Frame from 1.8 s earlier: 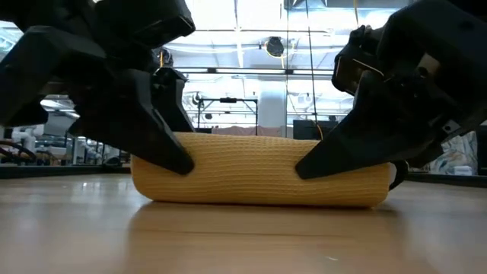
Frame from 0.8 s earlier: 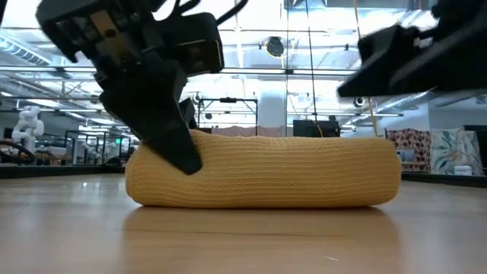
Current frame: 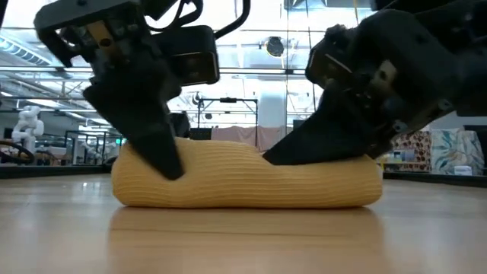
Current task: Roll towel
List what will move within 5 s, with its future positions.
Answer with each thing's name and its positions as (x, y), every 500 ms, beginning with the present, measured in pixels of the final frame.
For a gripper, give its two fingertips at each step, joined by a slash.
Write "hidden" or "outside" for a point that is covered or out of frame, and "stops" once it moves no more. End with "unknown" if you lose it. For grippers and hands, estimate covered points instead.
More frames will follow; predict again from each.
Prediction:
yellow waffle towel: (247, 177) (244, 176) (242, 175) (242, 174) (252, 175) (261, 176) (256, 181) (256, 181) (256, 186) (255, 182) (255, 179)
robot's left gripper: (180, 193)/(170, 183) (190, 100)/(167, 65) (179, 163)/(147, 175) (180, 184)/(165, 193) (177, 195)/(165, 196) (182, 196)/(171, 192) (195, 154)/(179, 142) (256, 70)/(247, 50) (258, 181)/(258, 181) (253, 117)/(253, 116) outside
robot's right gripper: (270, 174)/(270, 177) (266, 183)/(267, 188) (262, 184)/(263, 191) (262, 157)/(267, 176) (289, 74)/(283, 98) (277, 135)/(277, 136) (277, 178)/(277, 178) (278, 181)/(278, 181) (279, 182)/(279, 182) (272, 133)/(272, 134) (328, 50)/(328, 50)

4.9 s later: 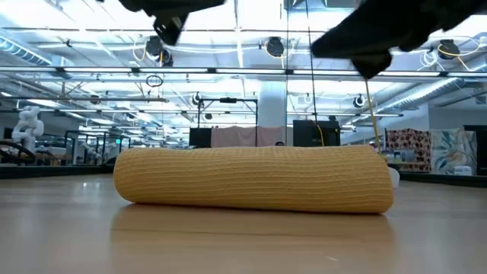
robot's left gripper: outside (169, 18)/(168, 17) (142, 85)/(142, 84) (133, 76)/(132, 75) (120, 64)/(120, 64) (108, 71)/(108, 71) (109, 52)/(109, 52) (112, 58)/(112, 58) (116, 66)/(116, 66) (111, 63)/(111, 63) (118, 69)/(118, 68)
robot's right gripper: (307, 53)/(307, 53) (393, 61)/(393, 61) (418, 104)/(418, 104) (404, 95)/(404, 95) (409, 92)/(409, 92) (415, 68)/(415, 68) (418, 39)/(418, 39) (409, 54)/(409, 54) (401, 60)/(401, 60) (403, 60)/(403, 60) (393, 65)/(393, 65)

